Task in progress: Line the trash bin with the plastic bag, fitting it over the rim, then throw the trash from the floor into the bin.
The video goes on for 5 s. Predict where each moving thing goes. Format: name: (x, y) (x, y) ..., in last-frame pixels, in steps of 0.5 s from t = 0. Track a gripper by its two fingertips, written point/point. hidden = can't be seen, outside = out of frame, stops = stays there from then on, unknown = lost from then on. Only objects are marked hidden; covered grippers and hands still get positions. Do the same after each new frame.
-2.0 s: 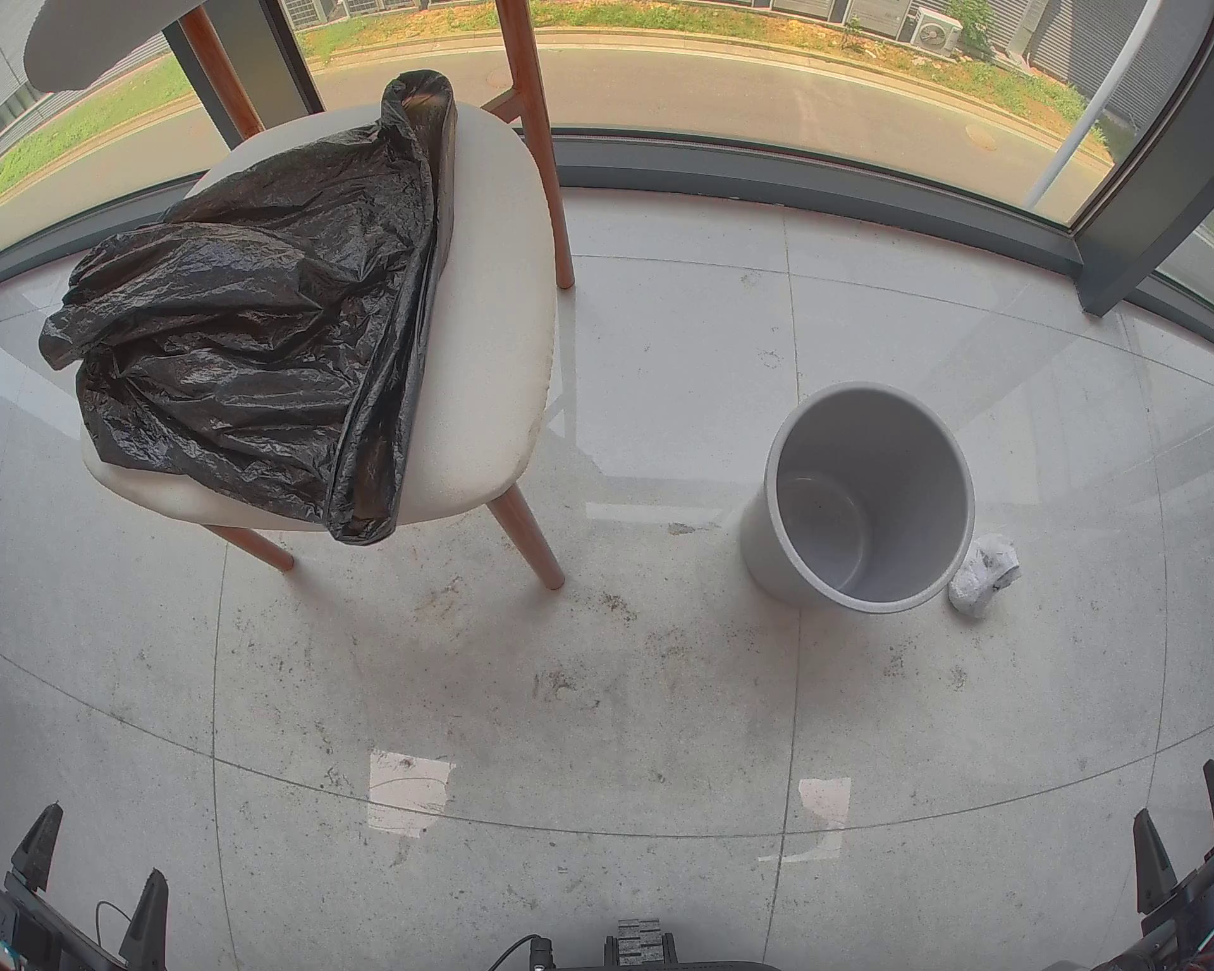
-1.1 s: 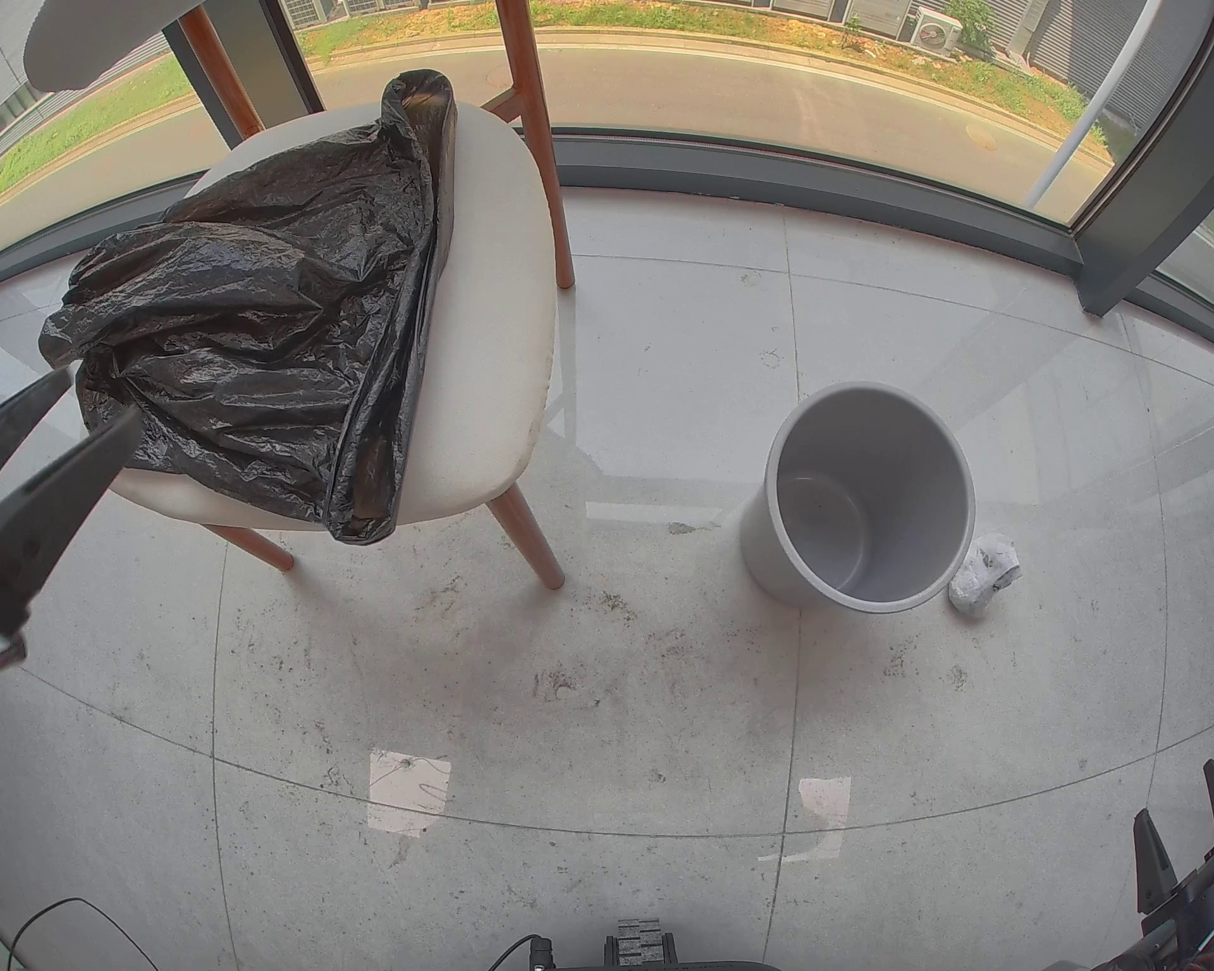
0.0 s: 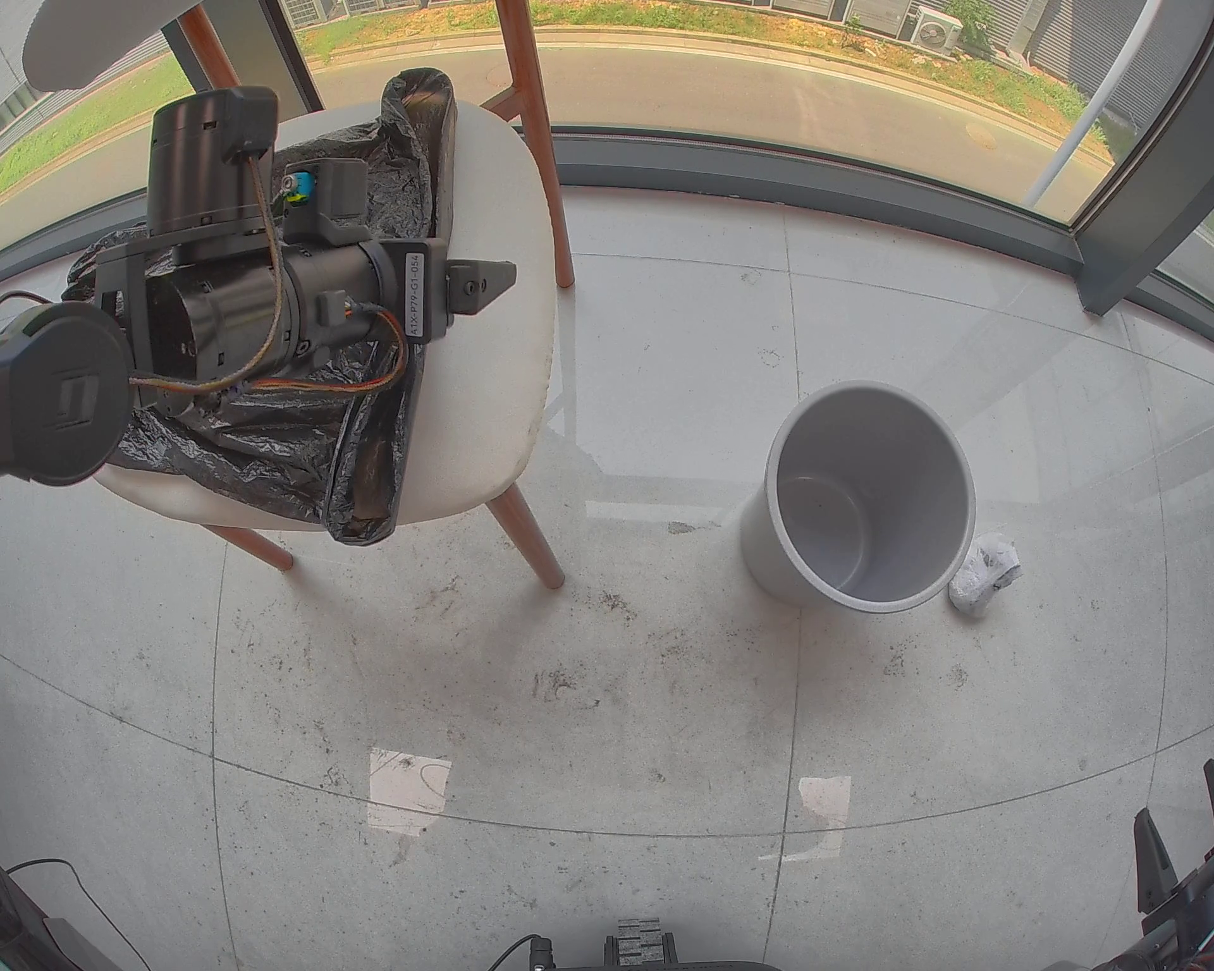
black plastic bag: (275, 326) (283, 326) (228, 338) (239, 351) (251, 364) (337, 349) (517, 377) (636, 477) (676, 514) (659, 524) (637, 530)
crumpled white trash: (983, 575) (983, 575) (983, 575) (964, 573) (945, 571) (899, 575) (842, 578) (820, 578) stops
robot's left gripper: (384, 272)/(508, 276) (436, 287)/(442, 287) (364, 280)/(370, 279) (263, 173)/(266, 165) (315, 186)/(313, 177) (451, 69)/(446, 57) (648, 136)/(646, 126) (725, 312)/(724, 306) (754, 377)/(754, 373) (714, 434)/(715, 431) (673, 504)/(676, 503)

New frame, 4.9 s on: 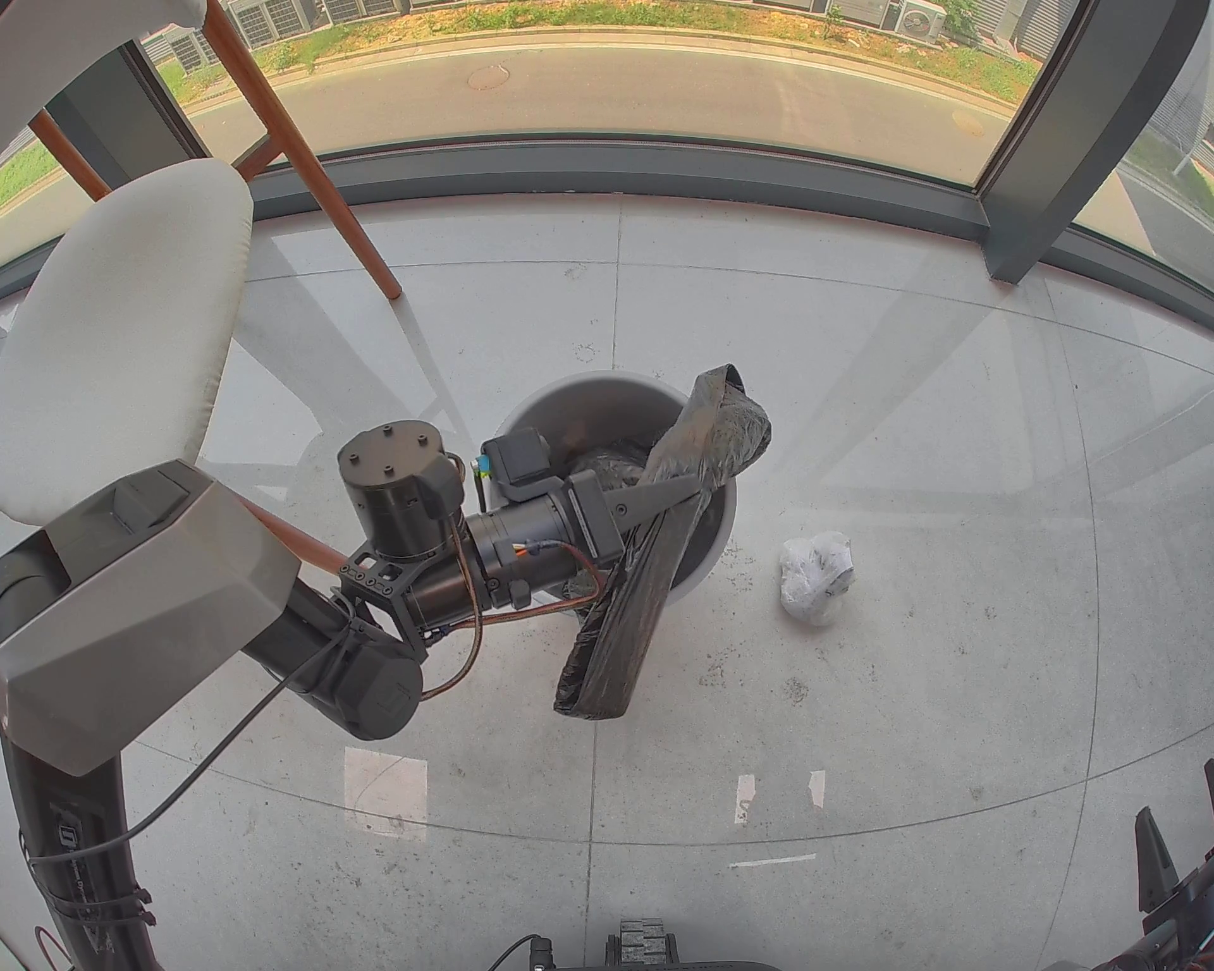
black plastic bag: (641, 527) (622, 540) (611, 535) (607, 534) (609, 549) (607, 555) (607, 559) (613, 558) (608, 559) (604, 540) (603, 476)
robot's left gripper: (687, 483)/(690, 482) (638, 571)/(642, 574) (591, 580)/(593, 586) (589, 583)/(591, 589) (586, 611)/(588, 617) (575, 617)/(579, 623) (575, 621)/(578, 628) (564, 604)/(567, 610) (561, 598)/(564, 604) (555, 578)/(559, 583) (541, 540)/(545, 544)
robot's right gripper: (1144, 810)/(1207, 767) (1141, 813)/(1206, 767) (1166, 790)/outside (1202, 610)/outside (939, 443)/(1002, 501) (694, 494)/(788, 531) (703, 521)/(793, 551) (729, 579)/(824, 598) (694, 603)/(791, 617) (731, 588)/(736, 588) (721, 421)/(725, 421)

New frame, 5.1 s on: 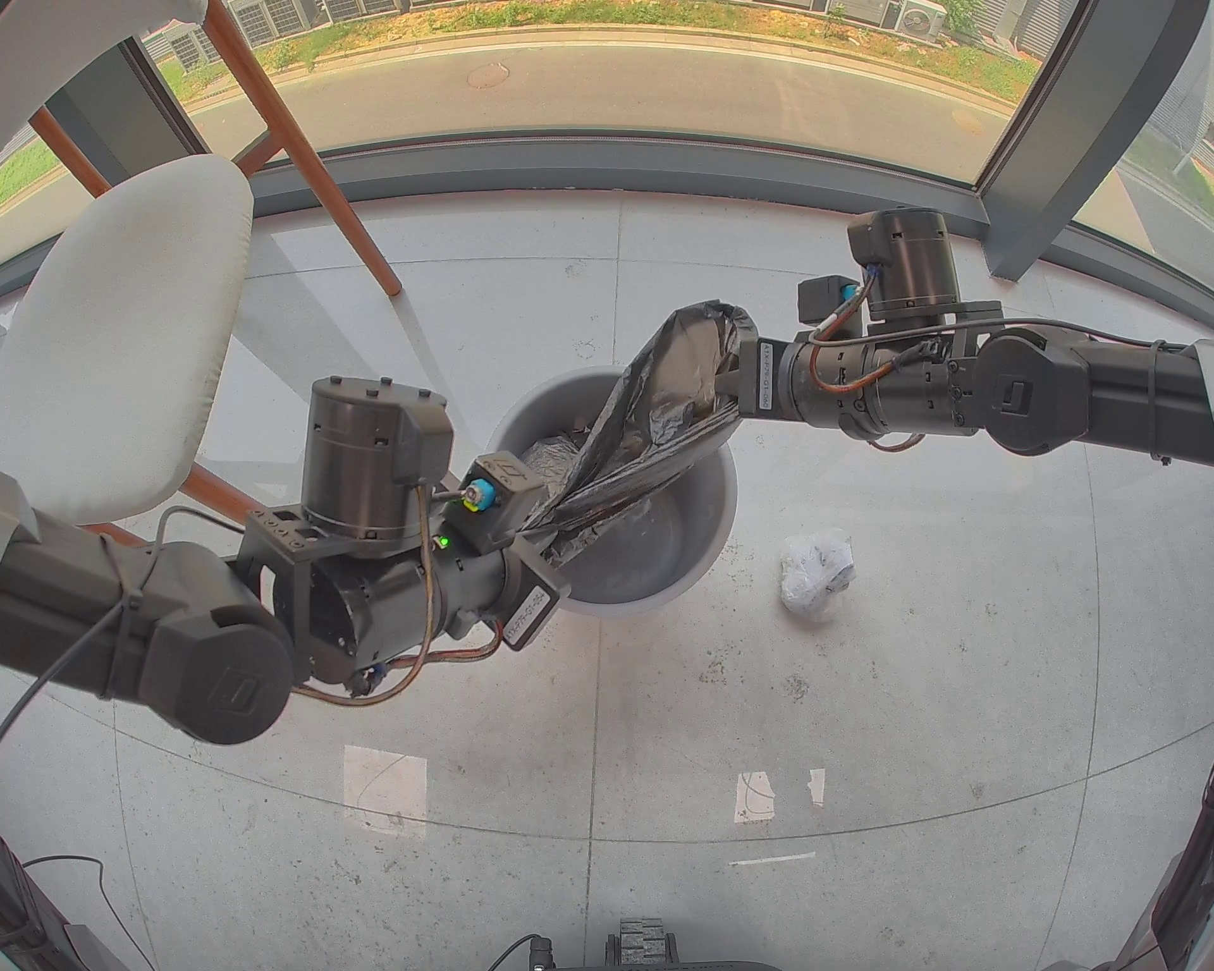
black plastic bag: (603, 461) (635, 469) (667, 476) (665, 481) (655, 485) (645, 489) (621, 478) (598, 467) stops
robot's left gripper: (544, 528)/(549, 532) (602, 483)/(606, 487) (602, 472)/(707, 529) (599, 465)/(701, 515) (643, 517)/(653, 522) (601, 446)/(605, 448) (516, 353)/(520, 354) (505, 349)/(509, 350) (490, 351)/(494, 352) (496, 354)/(501, 356) (502, 355)/(506, 356)
robot's right gripper: (718, 389)/(722, 389) (755, 380)/(759, 380) (789, 434)/(792, 434) (795, 448)/(799, 448) (793, 442)/(797, 442) (791, 428)/(795, 427) (769, 430)/(772, 429) (755, 432)/(822, 412) (759, 507)/(829, 499) (638, 530)/(720, 573) (596, 503)/(676, 557)

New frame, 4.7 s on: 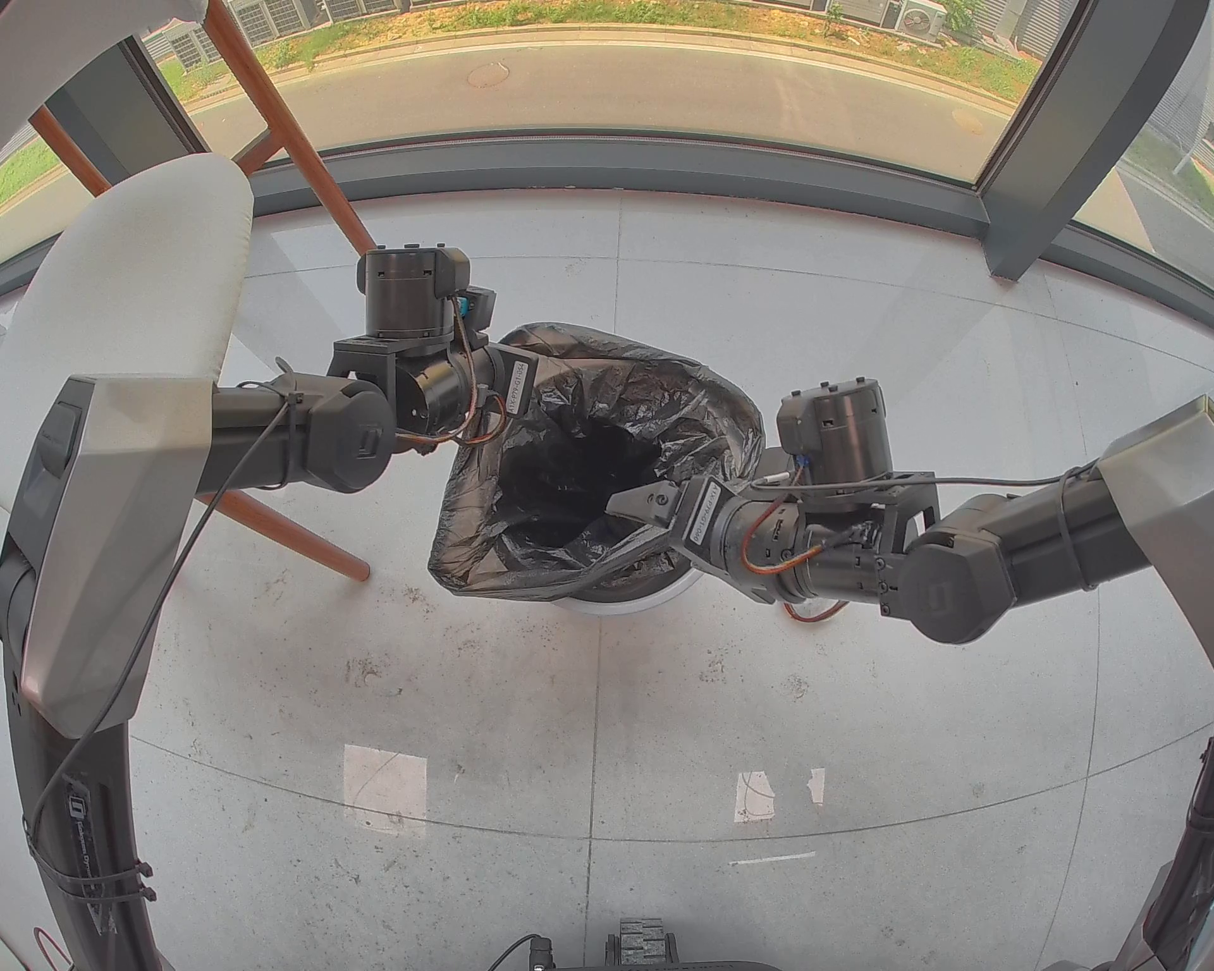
black plastic bag: (590, 467) (599, 474) (609, 480) (618, 487) (610, 488) (602, 489) (598, 492) (599, 495) (599, 495) (600, 454) (602, 399)
crumpled white trash: (816, 575) hidden hidden hidden hidden hidden (816, 575) (816, 575) (816, 575) (814, 541) (811, 496)
robot's left gripper: (500, 355)/(504, 356) (502, 355)/(506, 356) (497, 356)/(501, 357) (496, 368)/(500, 369) (483, 361)/(487, 362) (458, 350)/(467, 352) (416, 318)/(511, 337) (387, 410)/(507, 392) (349, 600)/(457, 588) (322, 561)/(423, 537) (300, 542)/(403, 533)
robot's right gripper: (611, 510)/(692, 563) (609, 516)/(659, 550) (653, 563)/(657, 565) (699, 612)/(709, 617) (679, 547)/(771, 598) (742, 524)/(831, 583) (853, 519)/(928, 585) (945, 568)/(1008, 618) (946, 591)/(1008, 632) (908, 584)/(973, 608) (867, 546)/(932, 551)

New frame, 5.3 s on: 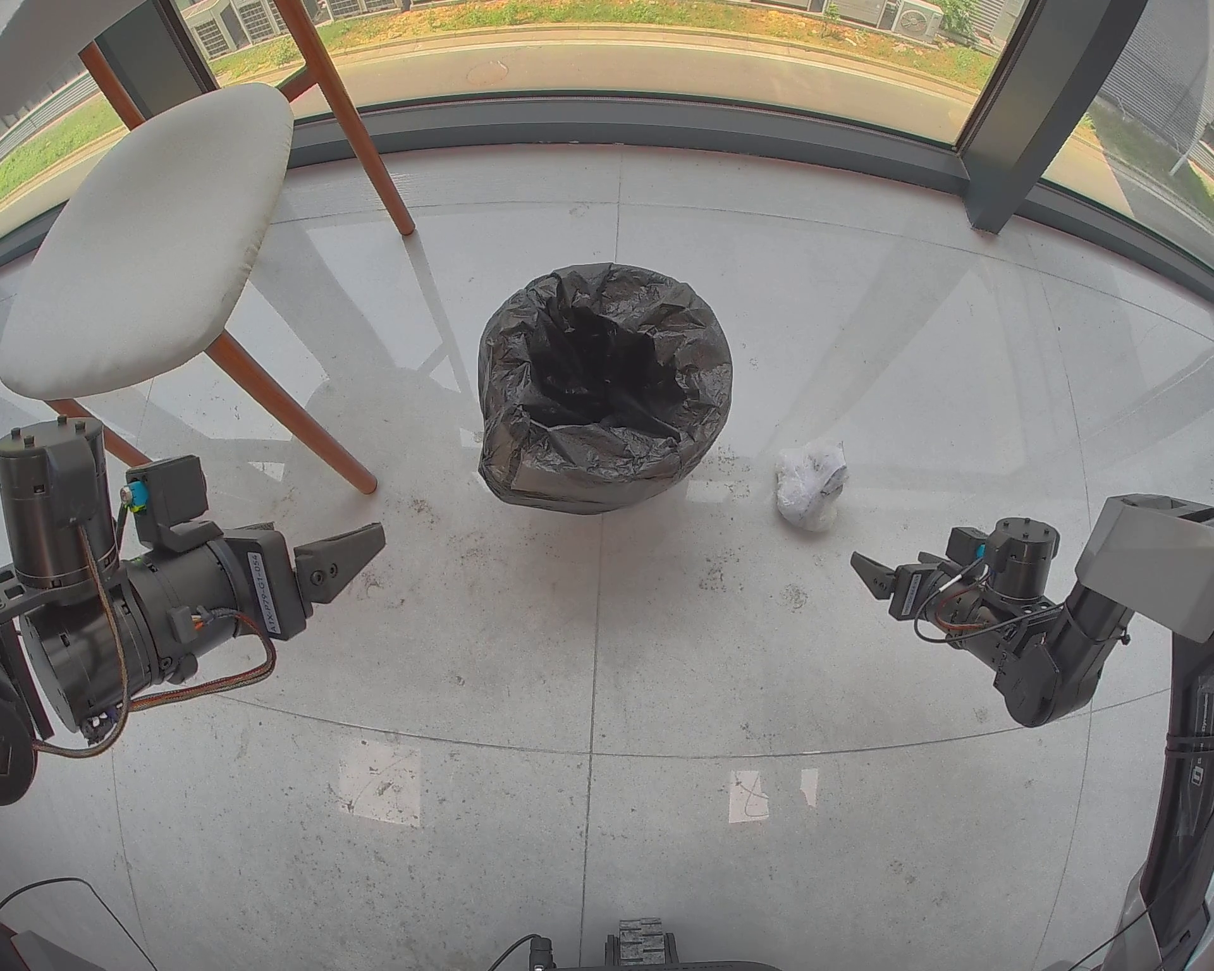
black plastic bag: (603, 387) (605, 448) (607, 503) stops
crumpled white trash: (810, 485) (815, 535) (819, 580) (820, 584) (821, 580) (895, 525) (838, 537) (658, 519) (610, 523) stops
robot's left gripper: (275, 533)/(378, 535) (272, 516)/(376, 515) (274, 522)/(378, 522) (273, 519)/(377, 519) (272, 521)/(375, 521) (270, 517)/(373, 516) (265, 503)/(367, 499) (259, 502)/(360, 497) (236, 507)/(334, 500) (104, 571)/(183, 564) (33, 728)/(101, 734)
robot's right gripper: (854, 561)/(918, 562) (846, 584)/(909, 584) (828, 586)/(891, 585) (807, 585)/(868, 584) (830, 576)/(836, 576) (902, 519)/(907, 519) (838, 526)/(843, 525) (674, 442)/(733, 433) (820, 461)/(888, 466) (1043, 599)/(1095, 584) (1109, 783)/(1166, 748)

